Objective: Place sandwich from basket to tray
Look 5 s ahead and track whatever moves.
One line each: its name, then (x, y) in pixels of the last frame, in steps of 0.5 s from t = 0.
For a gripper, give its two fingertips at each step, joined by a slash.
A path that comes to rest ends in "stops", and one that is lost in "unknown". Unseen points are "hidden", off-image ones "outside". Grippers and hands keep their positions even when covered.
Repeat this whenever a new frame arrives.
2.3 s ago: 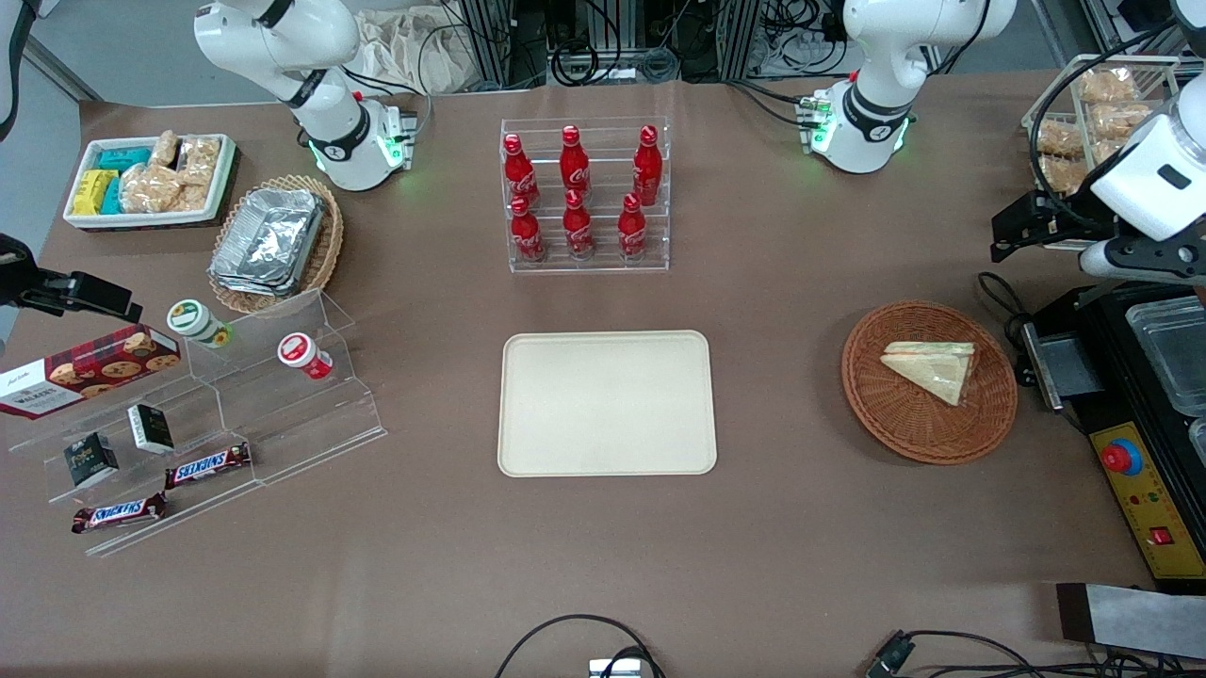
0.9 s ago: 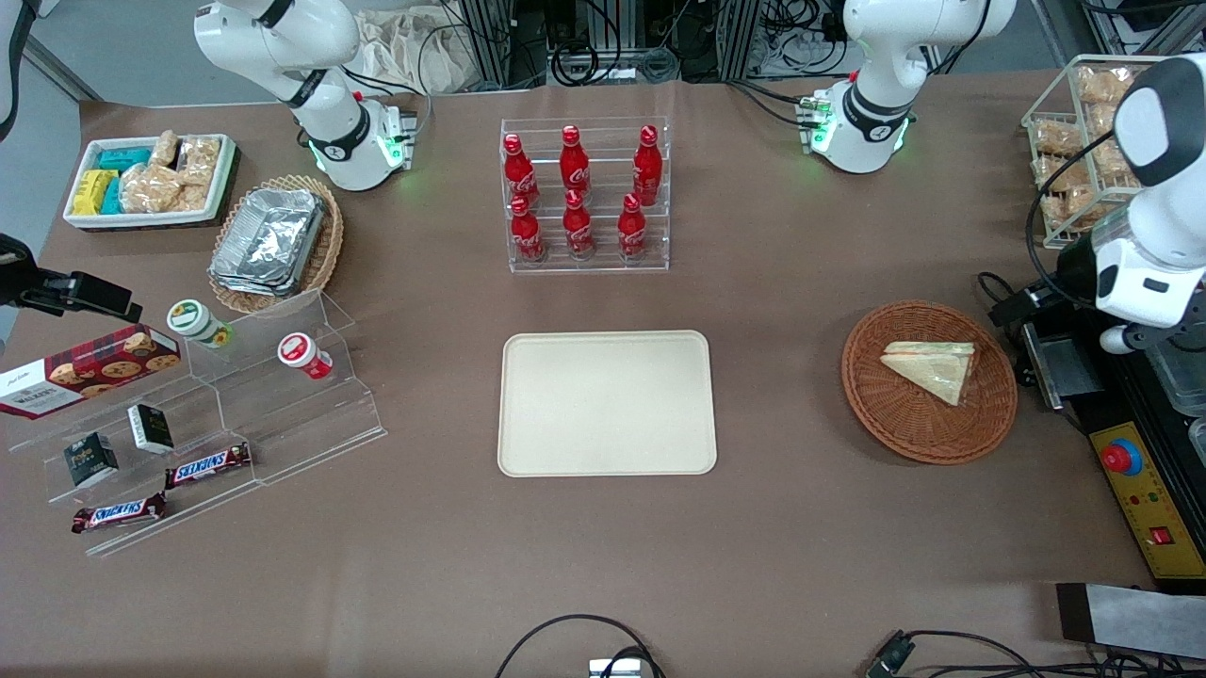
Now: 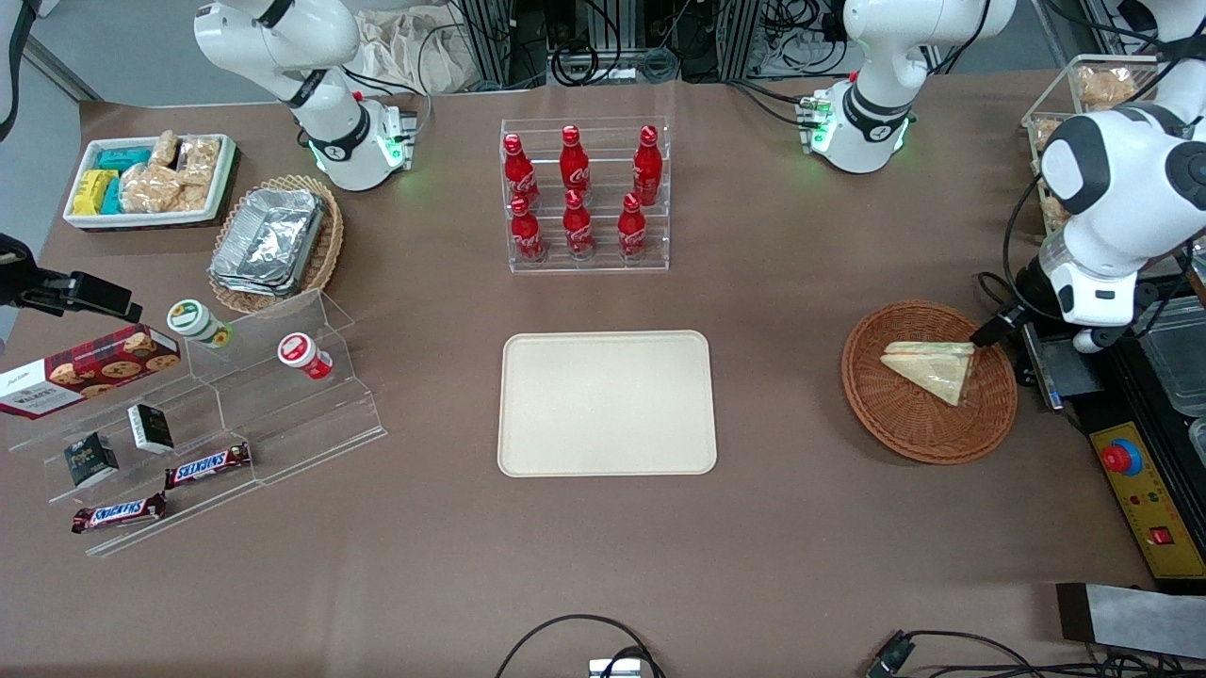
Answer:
wrapped triangular sandwich: (935, 367) (935, 367) (935, 367) (935, 367) (935, 367) (930, 369) (925, 369) (939, 349) (928, 329) (866, 322) (796, 324)
gripper: (977, 340)/(1012, 307) (971, 351)/(996, 313) (963, 370)/(983, 330) (952, 379)/(971, 339) (947, 381)/(964, 344) (946, 371)/(951, 360) (943, 369)/(947, 363) (958, 348)/(964, 343) (941, 326)/(949, 323) (869, 306)/(878, 306) (808, 298)/(818, 299)

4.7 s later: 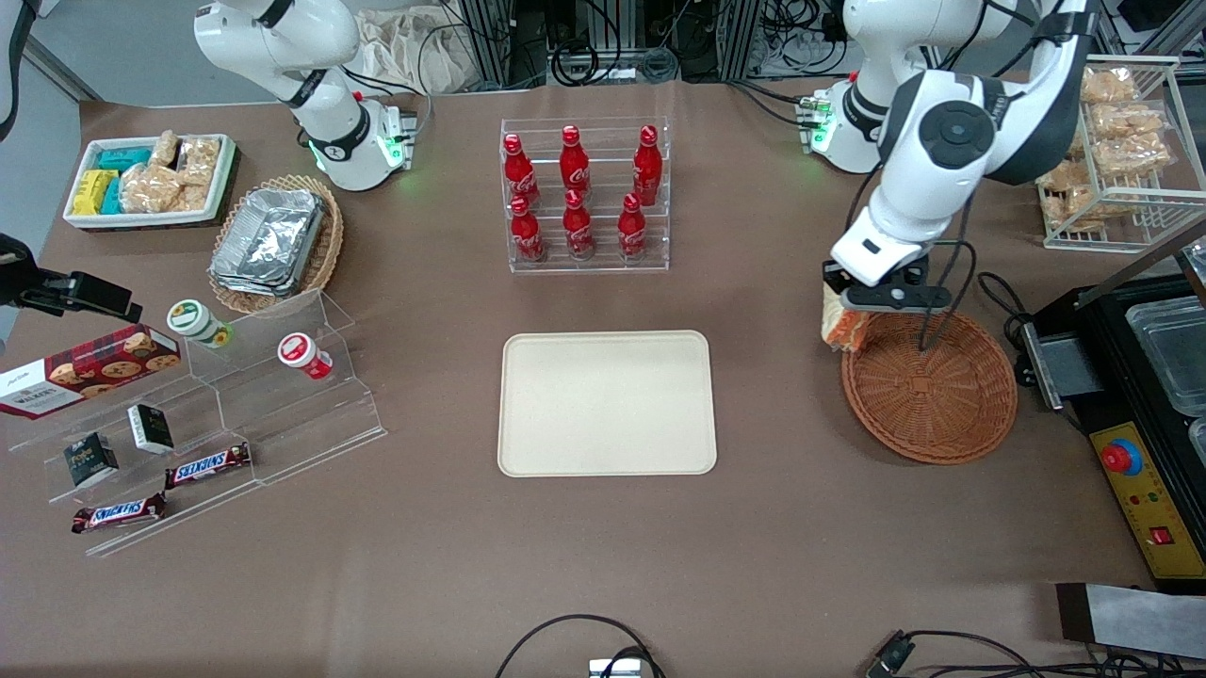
wrapped triangular sandwich: (846, 320) (772, 325) (726, 359) (693, 377) (673, 382) stops
gripper: (849, 302)/(858, 302) (779, 303)/(789, 304) (726, 336)/(736, 336) (691, 361)/(700, 361) (670, 377)/(679, 377) (668, 378)/(678, 378) (659, 379)/(689, 378) (651, 393)/(703, 387) (682, 412)/(736, 400) (733, 411)/(791, 392) (793, 416)/(853, 393)

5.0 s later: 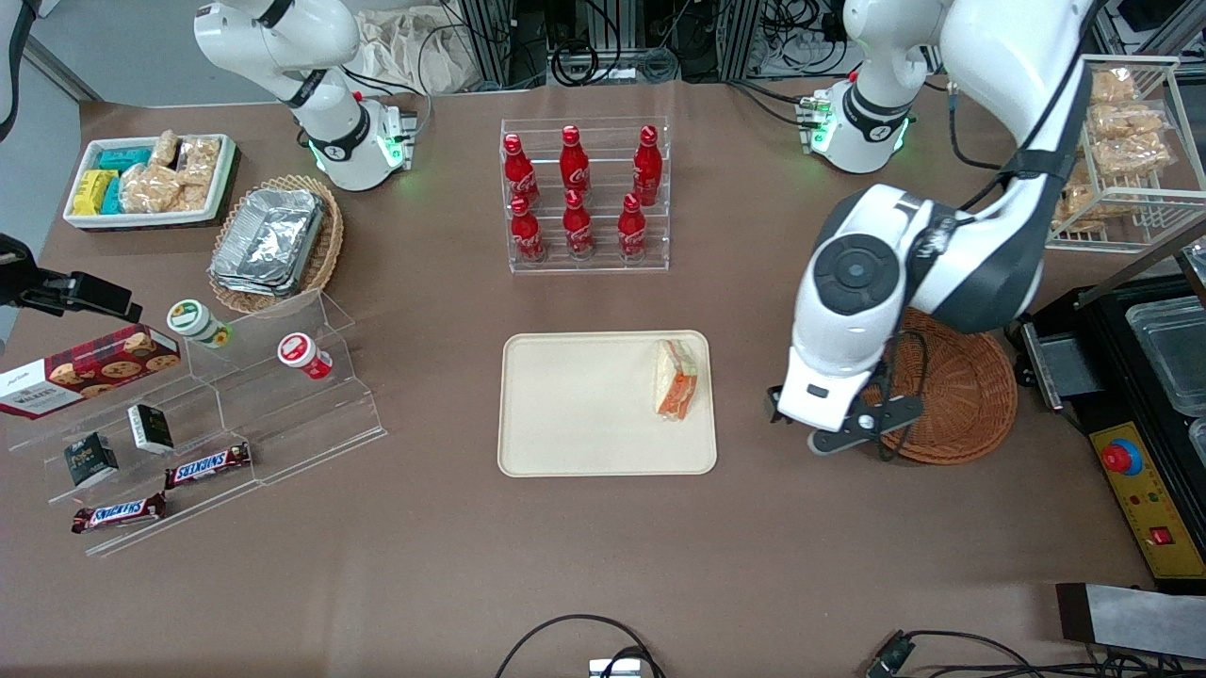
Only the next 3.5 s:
gripper: (790, 417)/(850, 393) (850, 416)/(915, 395) (921, 400)/(991, 385) (1012, 353)/(1087, 345) (1057, 287)/(1139, 282) (1057, 255)/(1143, 251) (1046, 245)/(1128, 243) (1037, 244)/(1120, 242)

